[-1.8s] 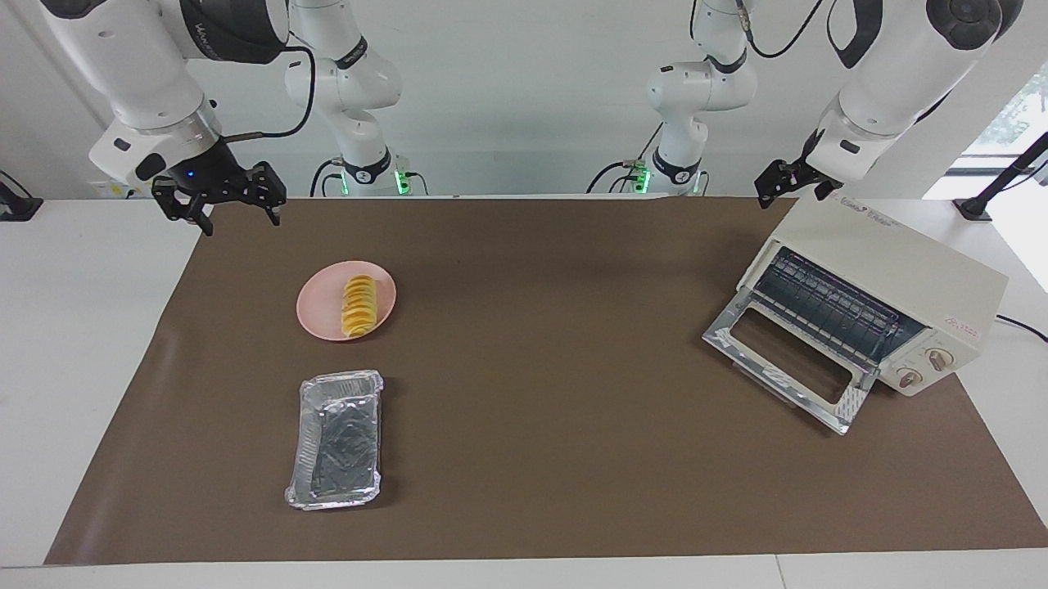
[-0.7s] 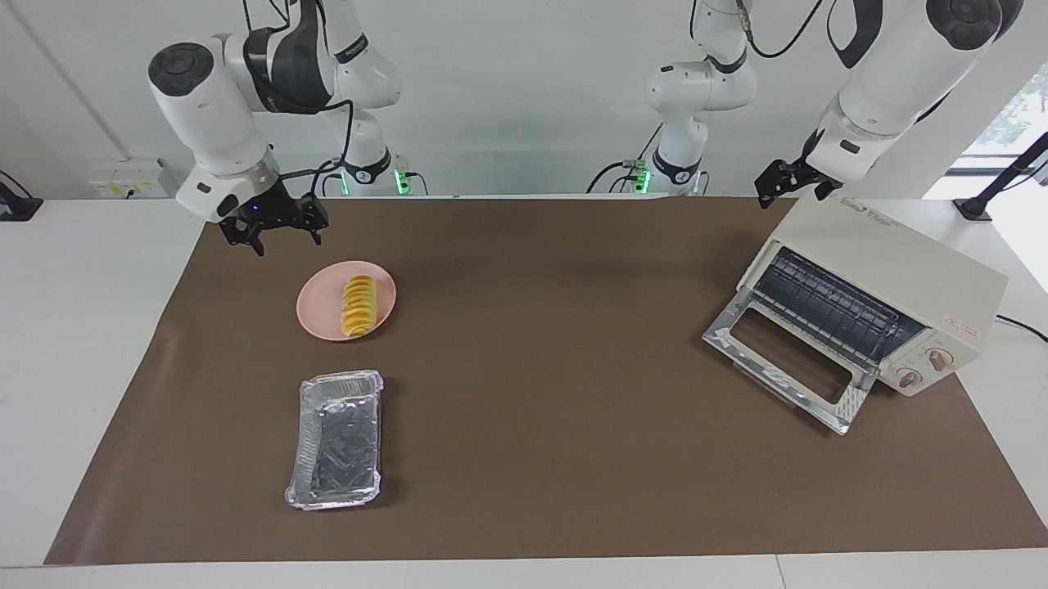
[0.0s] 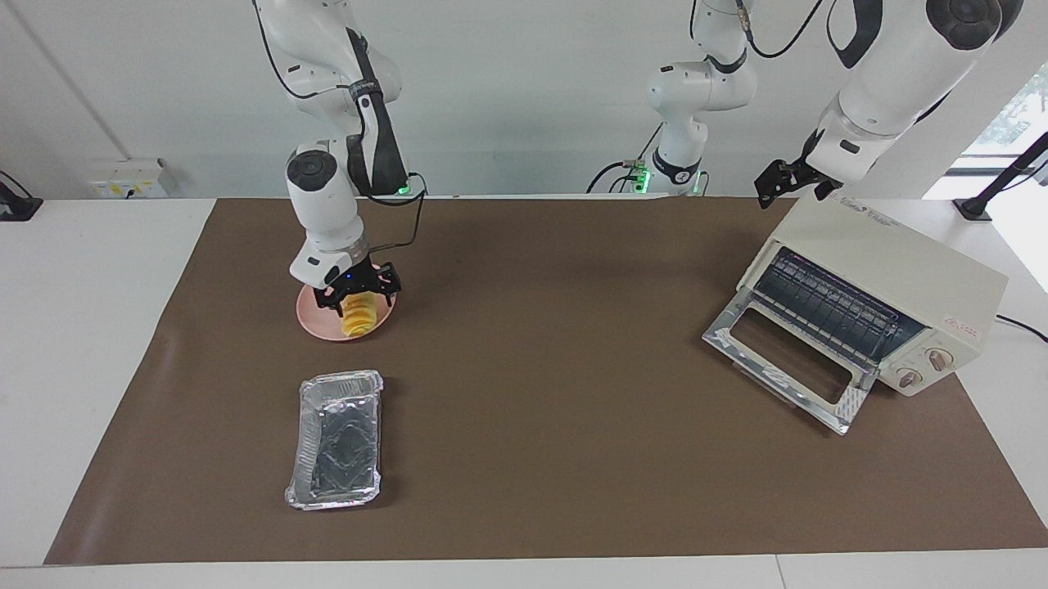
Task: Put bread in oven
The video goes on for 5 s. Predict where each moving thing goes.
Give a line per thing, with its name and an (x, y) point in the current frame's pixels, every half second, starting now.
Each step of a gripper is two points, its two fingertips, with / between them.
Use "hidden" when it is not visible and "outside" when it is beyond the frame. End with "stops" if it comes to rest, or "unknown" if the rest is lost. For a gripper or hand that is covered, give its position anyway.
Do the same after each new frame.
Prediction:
yellow ridged bread: (359, 306) (363, 307) (364, 308) (353, 302) (347, 349) (344, 402) (332, 416) (334, 423) (334, 430) (337, 438) (337, 440)
robot's right gripper: (343, 315)/(387, 305) (343, 321)/(384, 313) (358, 324)/(371, 322) (348, 317)/(359, 315) (327, 349)/(340, 347) (337, 422)/(349, 419) (322, 437)/(334, 435) (329, 443)/(340, 441) (327, 449)/(341, 447) (304, 445)/(357, 437) (282, 446)/(337, 436)

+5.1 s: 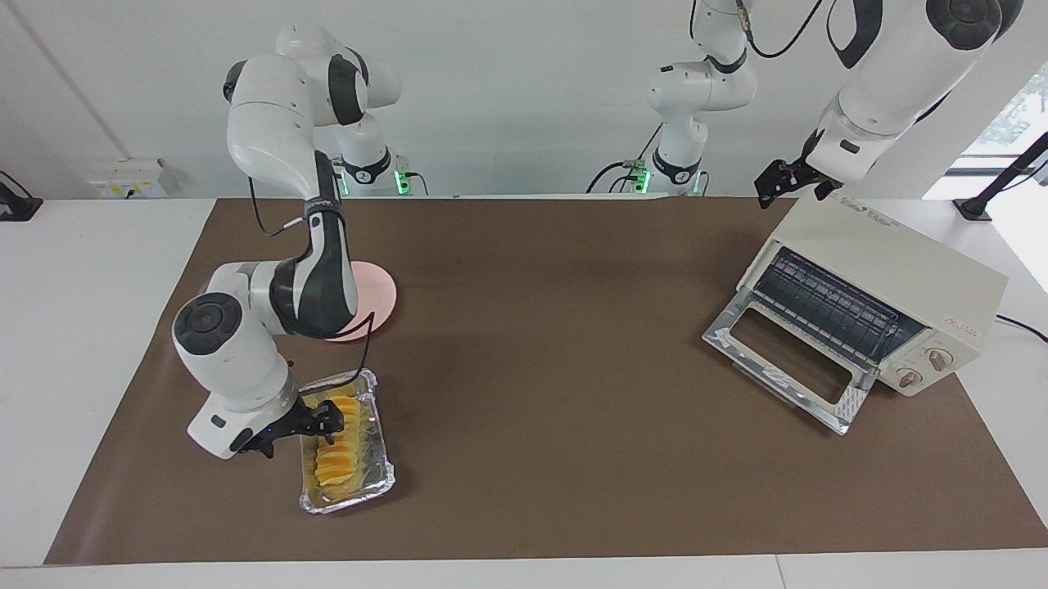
yellow ridged bread: (337, 440) (337, 440) (336, 441) (339, 439) (352, 402) (476, 366) (544, 355) stops
aluminium foil tray: (344, 440) (344, 440) (341, 441) (342, 440) (362, 401) (489, 366) (558, 358) stops
robot's left gripper: (766, 204)/(818, 195) (766, 204)/(818, 195) (766, 204)/(818, 195) (766, 204)/(818, 195) (766, 204)/(818, 195) (766, 204)/(818, 195) (766, 204)/(818, 195) (766, 204)/(818, 195) (764, 204)/(817, 196) (763, 198)/(816, 190) (730, 228)/(783, 224)
robot's right gripper: (271, 452)/(328, 440) (269, 463)/(320, 451) (299, 461)/(315, 457) (307, 457)/(308, 457) (327, 411)/(328, 411) (448, 375)/(449, 375) (518, 368)/(519, 368) (526, 369)/(527, 369) (510, 363)/(541, 362) (431, 360)/(482, 361) (320, 354)/(377, 347)

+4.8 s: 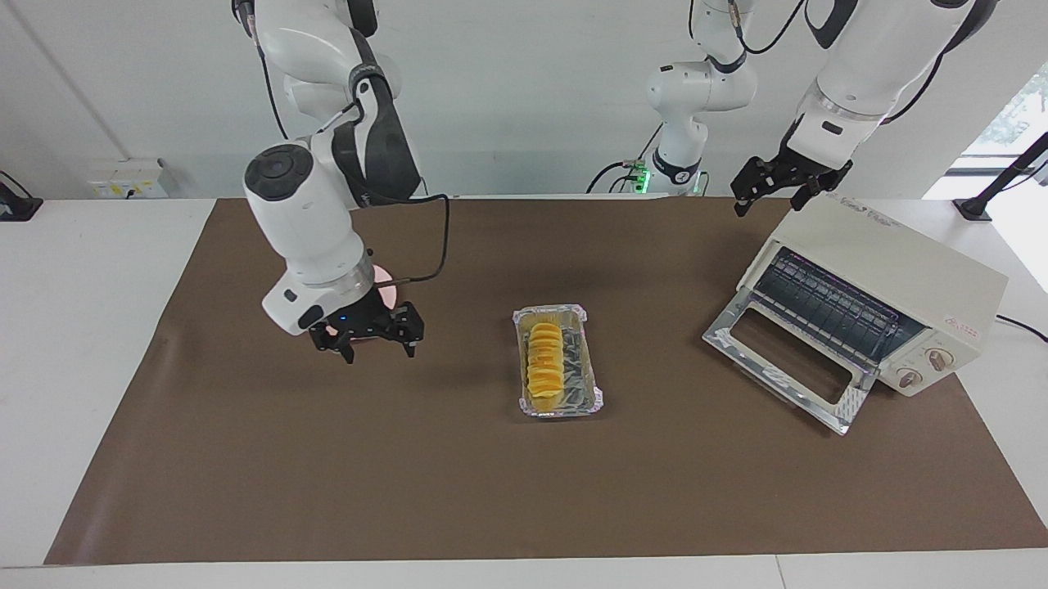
yellow ridged bread: (545, 362) (545, 362) (545, 362) (545, 362) (545, 362) (544, 360) (553, 358) (601, 349) (703, 335) (766, 327) (797, 323)
aluminium foil tray: (557, 360) (557, 360) (557, 360) (557, 360) (557, 360) (555, 360) (567, 358) (617, 349) (718, 331) (780, 320) (809, 315)
robot's left gripper: (743, 212)/(795, 206) (650, 296)/(703, 290) (548, 347)/(598, 341) (486, 340)/(534, 334) (496, 363)/(529, 358) (505, 366)/(530, 361) (523, 362)/(524, 362) (584, 360)/(585, 360) (691, 350)/(692, 349) (765, 345)/(765, 345) (794, 333)/(794, 332)
robot's right gripper: (353, 358)/(408, 353) (271, 332)/(329, 321) (222, 275)/(285, 265) (213, 241)/(276, 232) (214, 232)/(275, 224) (195, 215)/(259, 208) stops

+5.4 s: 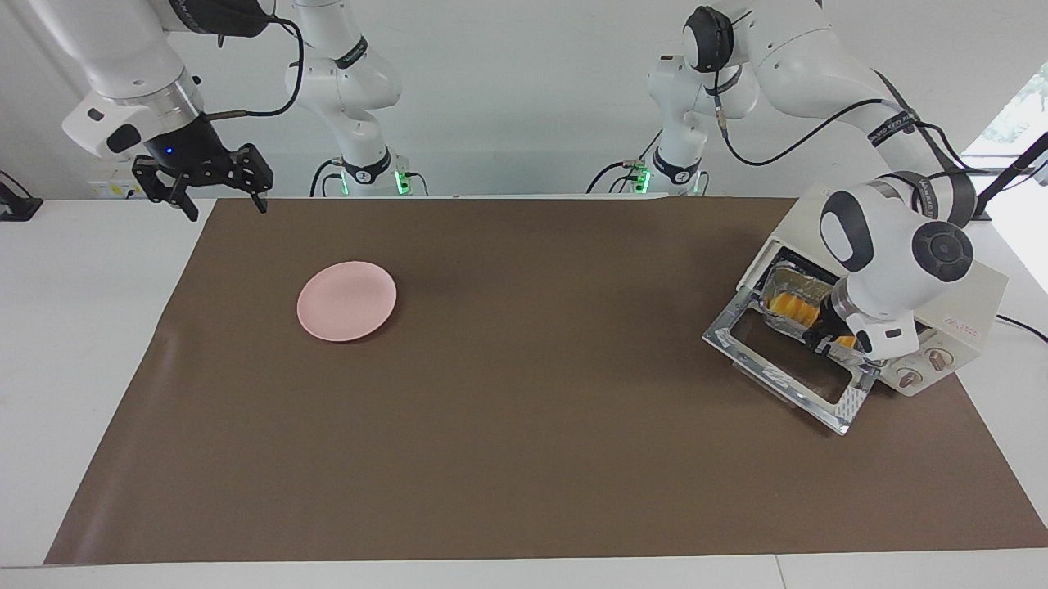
robot's left gripper: (812, 339)/(812, 339) (831, 331)/(832, 330) (830, 332)/(833, 328) (821, 362)/(848, 333) (761, 368)/(796, 340) (744, 282)/(788, 263) (735, 205)/(783, 196) (751, 173)/(803, 167) (793, 179)/(843, 172) (780, 185)/(832, 178) (782, 204)/(836, 202)

